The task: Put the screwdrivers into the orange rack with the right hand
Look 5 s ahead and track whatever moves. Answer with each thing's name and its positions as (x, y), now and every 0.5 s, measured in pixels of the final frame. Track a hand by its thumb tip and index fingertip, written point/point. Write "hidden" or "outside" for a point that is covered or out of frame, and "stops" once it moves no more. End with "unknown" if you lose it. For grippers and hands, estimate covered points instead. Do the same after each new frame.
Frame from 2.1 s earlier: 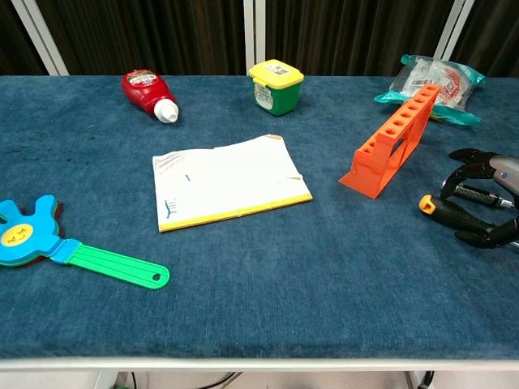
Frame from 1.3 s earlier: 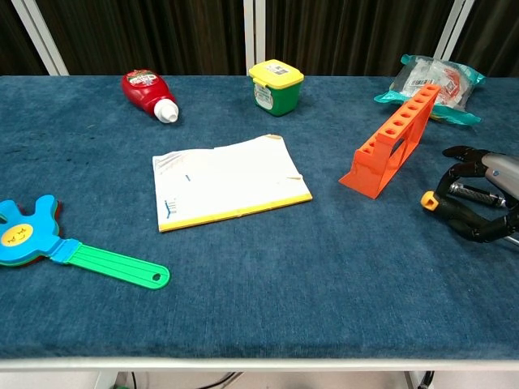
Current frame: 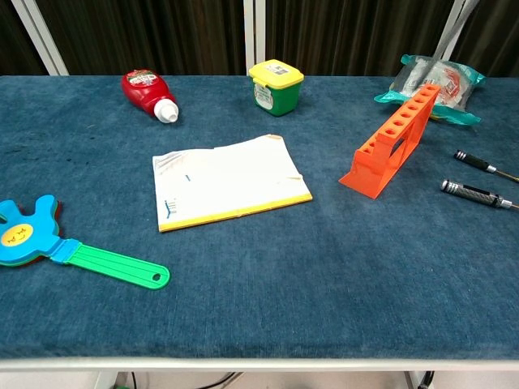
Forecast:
large screwdriver with black and orange handle: (472, 4) (461, 8) (442, 28) (445, 26) (442, 28) (436, 30) (432, 49) (416, 82) (416, 88) stops
right robot hand: outside outside (474, 1)/(449, 0) (474, 0)/(452, 0) (465, 0)/(447, 0) (460, 0)/(443, 0) (453, 13)/(444, 3) (450, 38)/(459, 1) (497, 44)/(508, 3) outside outside

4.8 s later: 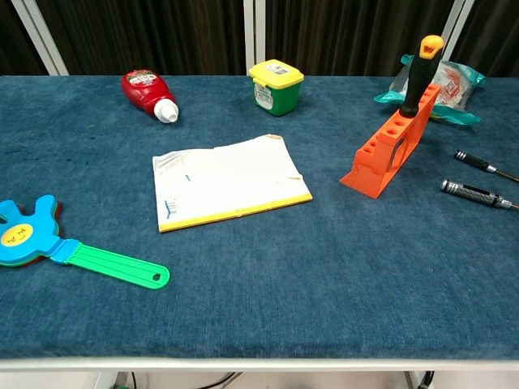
small black screwdriver with gold shaft: (484, 165) (484, 165) (484, 165) (484, 166) (484, 167) (490, 147) (509, 76) (476, 37) (440, 47) (432, 56) (431, 64)
right robot hand: outside (491, 159)/(488, 145) (477, 165)/(474, 153) (471, 166)/(468, 157) (469, 165)/(467, 156) (477, 145)/(475, 135) (505, 68)/(502, 55) (477, 19)/(477, 7) (445, 29)/(443, 16) (438, 42)/(436, 26) (436, 52)/(433, 34)

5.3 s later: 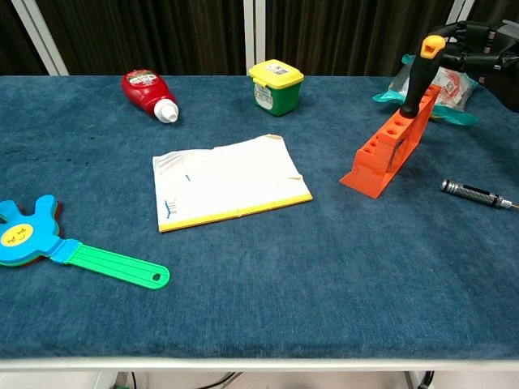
small black screwdriver with gold shaft: (430, 69) (423, 76) (418, 79) (419, 79) (419, 79) (419, 79) (419, 79) (419, 79) (420, 78) (423, 78) (427, 82)
right robot hand: (435, 58)/(430, 38) (451, 42)/(468, 5) (478, 37)/(496, 2) (476, 11)/(470, 0) (454, 19)/(430, 14) (434, 42)/(407, 37) (427, 50)/(401, 50) (424, 50)/(399, 55) (424, 49)/(404, 57) (430, 48)/(411, 53) (450, 39)/(424, 39)

